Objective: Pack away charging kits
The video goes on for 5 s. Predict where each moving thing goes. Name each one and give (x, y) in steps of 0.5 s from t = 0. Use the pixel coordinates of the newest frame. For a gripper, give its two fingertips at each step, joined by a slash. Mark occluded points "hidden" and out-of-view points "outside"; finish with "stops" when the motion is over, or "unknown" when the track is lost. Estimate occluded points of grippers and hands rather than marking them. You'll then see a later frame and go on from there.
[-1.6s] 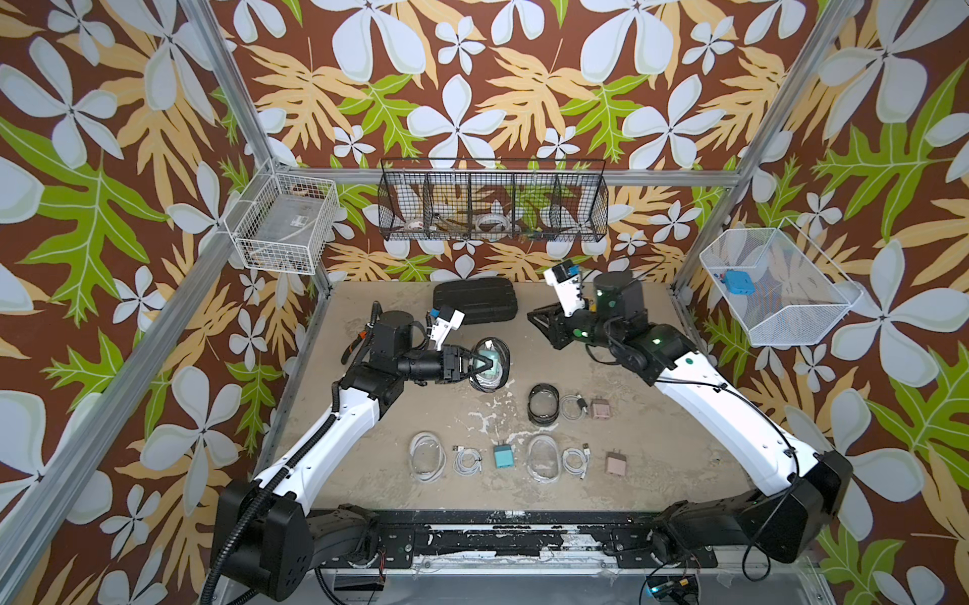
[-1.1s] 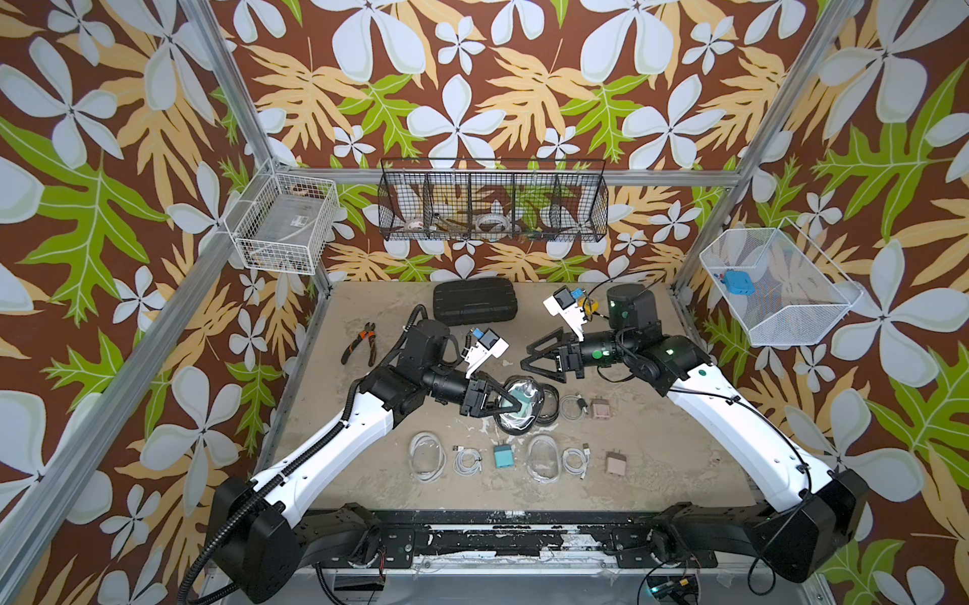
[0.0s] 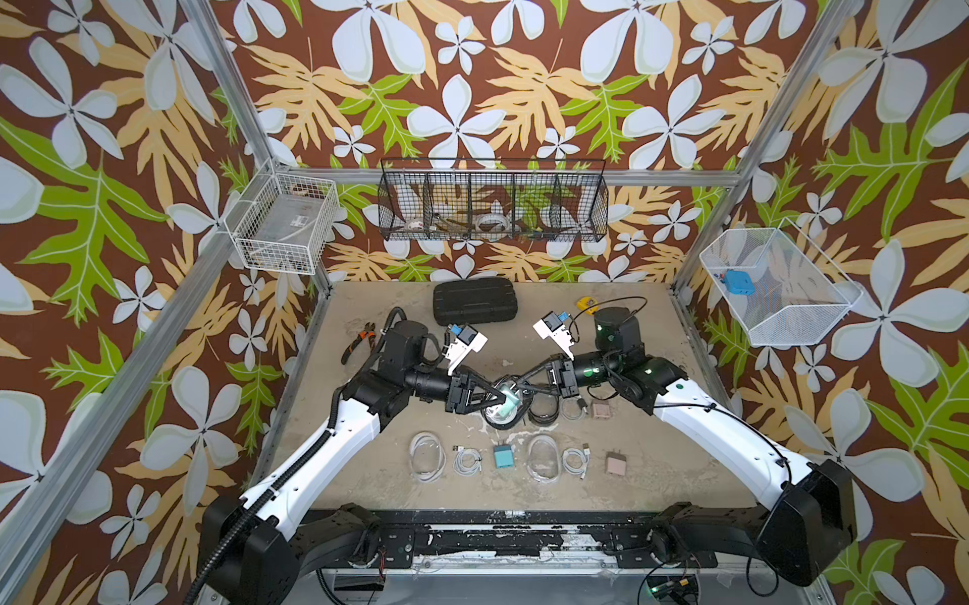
round black-rimmed pouch with teal charger: (506, 402) (496, 377) (488, 358) (483, 353) (481, 352) (481, 352) (480, 351) (482, 351) (486, 352) (489, 361) (493, 376)
robot's left gripper: (502, 393)/(505, 400) (495, 365)/(496, 366) (494, 351)/(493, 349) (483, 346)/(483, 339) (482, 350)/(483, 341) (483, 349)/(483, 340) (482, 350)/(482, 341) (482, 350)/(482, 341) (488, 352)/(488, 343) (479, 350)/(482, 345) (508, 378)/(512, 382)
robot's right gripper: (516, 384)/(516, 384) (513, 356)/(513, 356) (508, 347)/(508, 348) (502, 379)/(509, 373) (489, 379)/(496, 371) (489, 380)/(496, 374) (485, 372)/(489, 368) (495, 368)/(495, 368) (508, 359)/(508, 359) (506, 343)/(508, 342) (500, 358)/(510, 339)

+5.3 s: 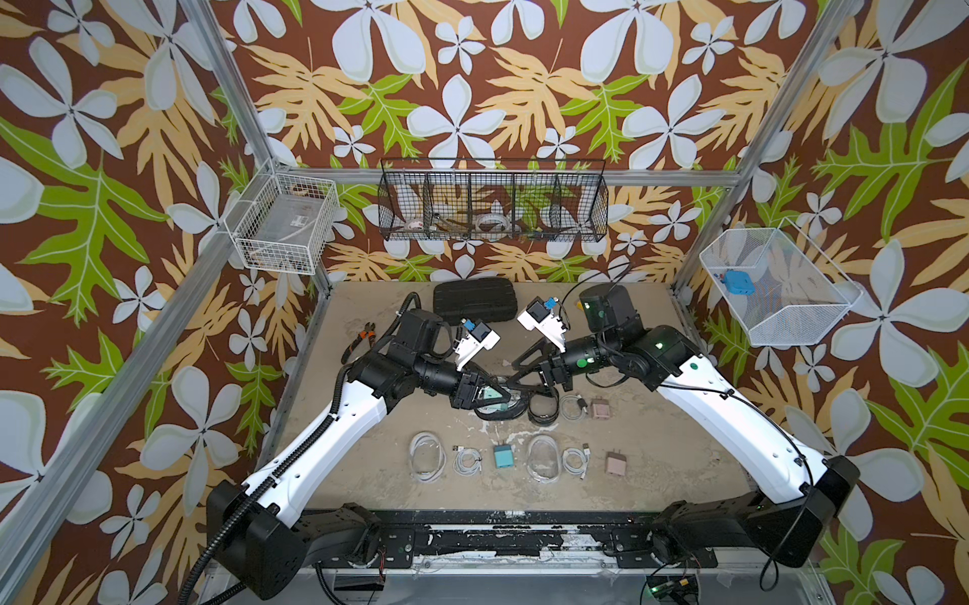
round black-rimmed pouch with teal charger: (501, 399) (499, 403) (494, 396) (487, 362) (478, 349) (483, 334) (484, 337) (484, 341) (483, 345) (481, 350) (480, 354)
robot's left gripper: (506, 392)/(510, 398) (505, 397)/(509, 404) (487, 382)/(494, 393) (487, 352)/(489, 354) (475, 338)/(476, 336) (482, 326)/(483, 320) (484, 332)/(484, 325) (485, 334)/(485, 327) (484, 336)/(484, 328) (484, 339)/(485, 332) (482, 348)/(483, 341)
robot's right gripper: (507, 384)/(512, 368) (511, 402)/(512, 397) (509, 397)/(509, 397) (504, 363)/(504, 364) (493, 358)/(494, 359) (510, 370)/(518, 361) (492, 375)/(501, 362) (497, 370)/(507, 360) (498, 367)/(498, 367) (512, 351)/(512, 351) (505, 373)/(510, 366)

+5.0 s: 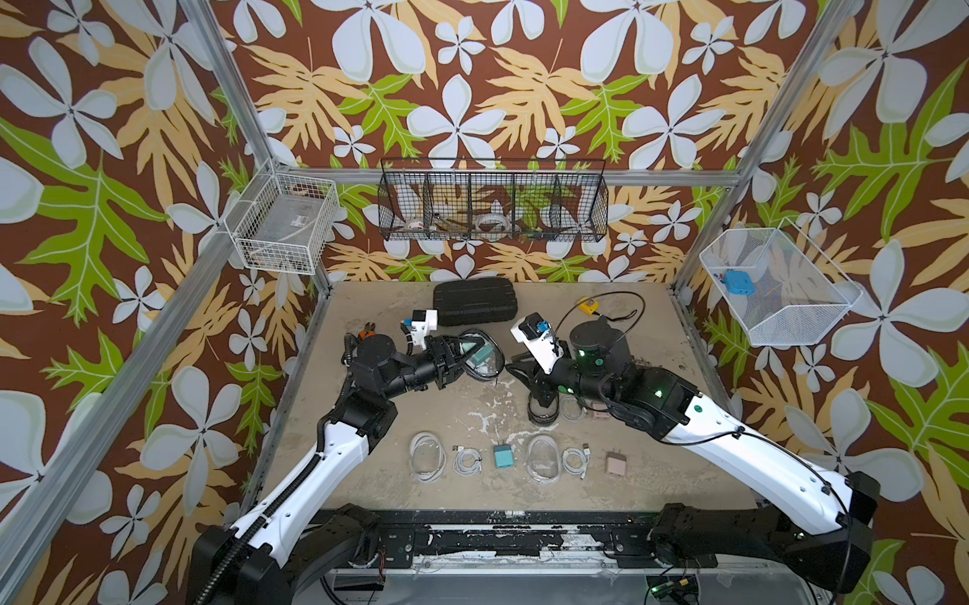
robot's left gripper: (482, 348)/(483, 341) (481, 347)/(482, 340) (480, 348)/(481, 340) (480, 347)/(480, 339) (477, 342)/(478, 335) (480, 348)/(481, 340) (480, 348)/(481, 340) (479, 346)/(480, 338) (481, 349)/(482, 342) (480, 355)/(482, 350) (475, 368)/(479, 363)
robot's right gripper: (505, 368)/(510, 362) (496, 391)/(504, 378) (491, 383)/(497, 373) (492, 376)/(493, 376) (502, 362)/(502, 362) (495, 377)/(497, 375) (494, 381)/(497, 375) (501, 372)/(502, 371) (507, 355)/(508, 354) (500, 357)/(501, 356) (515, 362)/(528, 348)

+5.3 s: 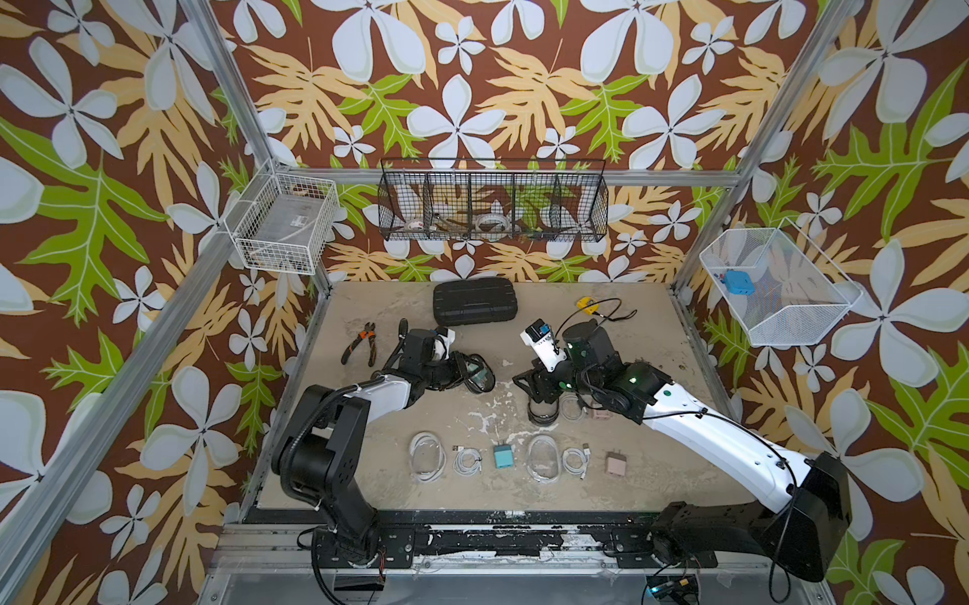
oval black zip pouch: (544, 404) (544, 404) (544, 404) (544, 404) (544, 404) (544, 404) hidden hidden (522, 402) stops
robot's left gripper: (477, 370)/(483, 366) (455, 377)/(478, 370) (484, 366)/(512, 368) (541, 387)/(569, 397) (536, 392)/(563, 404) (535, 395)/(561, 409) (536, 400)/(558, 413) (543, 407)/(544, 408) (527, 403)/(528, 404) stops
robot's right gripper: (514, 380)/(532, 364) (531, 369)/(551, 357) (579, 362)/(602, 360) (606, 367)/(629, 372) (607, 370)/(629, 377) (606, 372)/(628, 378) (604, 375)/(626, 381) (601, 374)/(622, 379) (585, 378)/(600, 381) (575, 385)/(589, 386) (571, 398)/(587, 396)

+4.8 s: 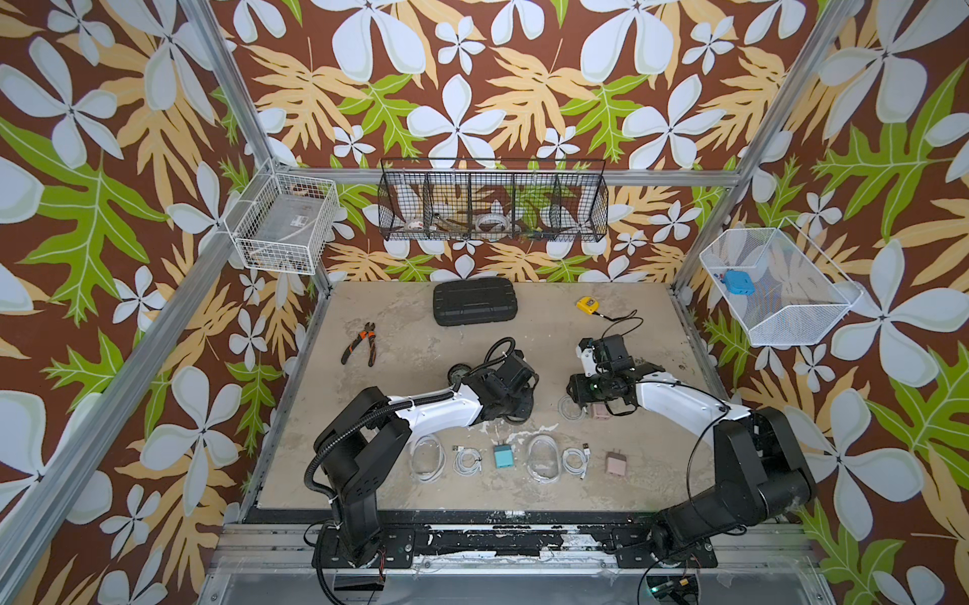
oval black zip pouch: (518, 402) (525, 399) (531, 395) stops
small coiled white cable: (574, 405) (574, 405) (569, 393) (553, 392) (543, 392) (536, 390) hidden hidden (542, 394) stops
robot's left gripper: (522, 401)/(523, 401) (525, 395)/(527, 396) (530, 389)/(531, 389) (534, 386)/(535, 387) (529, 396)/(531, 396) (533, 396)/(535, 396) (536, 394)/(538, 394) stops
robot's right gripper: (569, 391)/(585, 389) (574, 405)/(587, 404) (579, 394)/(582, 394) (555, 391)/(557, 391) (552, 397)/(555, 397) (540, 391)/(543, 391) (541, 398)/(543, 398) (540, 392)/(550, 390) (569, 381)/(591, 382) (593, 406)/(619, 409) (595, 414)/(612, 416)

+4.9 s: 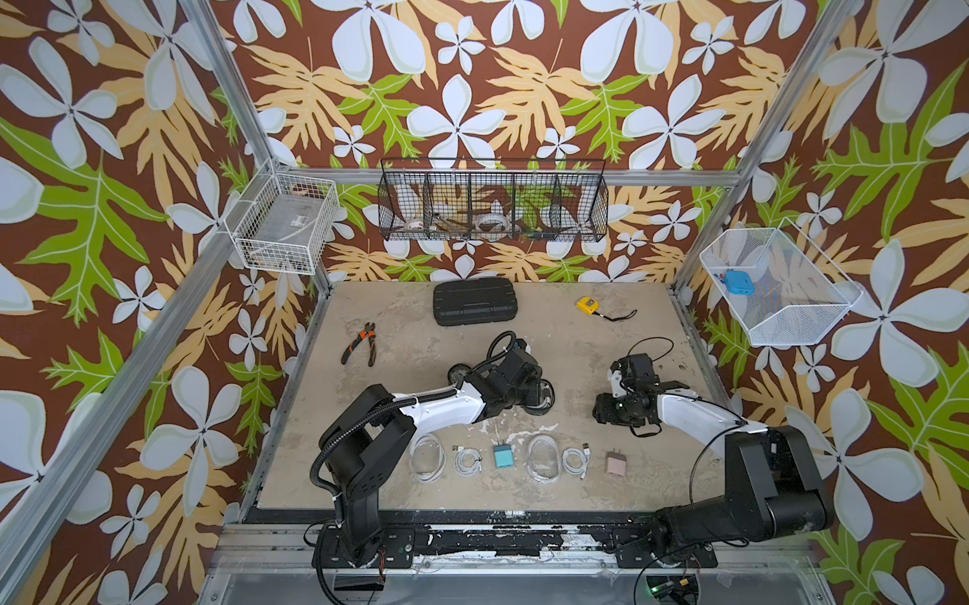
pink charger block: (603, 411) (586, 396) (553, 396) (544, 396) (544, 396) (542, 397) (544, 399) stops
robot's left gripper: (533, 387)/(535, 387) (536, 390)/(537, 390) (540, 390)/(541, 390) (537, 390)/(539, 390) (537, 390)/(543, 390) (523, 387)/(538, 386) (522, 396)/(538, 396) (521, 396)/(538, 396) (526, 404)/(545, 401) (538, 401)/(555, 397) (548, 400)/(558, 396)
robot's right gripper: (594, 414)/(614, 417) (582, 397)/(595, 397) (548, 401)/(559, 400) (535, 402)/(550, 401) (545, 393)/(562, 391) (549, 388)/(561, 388) (551, 395)/(554, 395) (556, 394)/(557, 394) stops

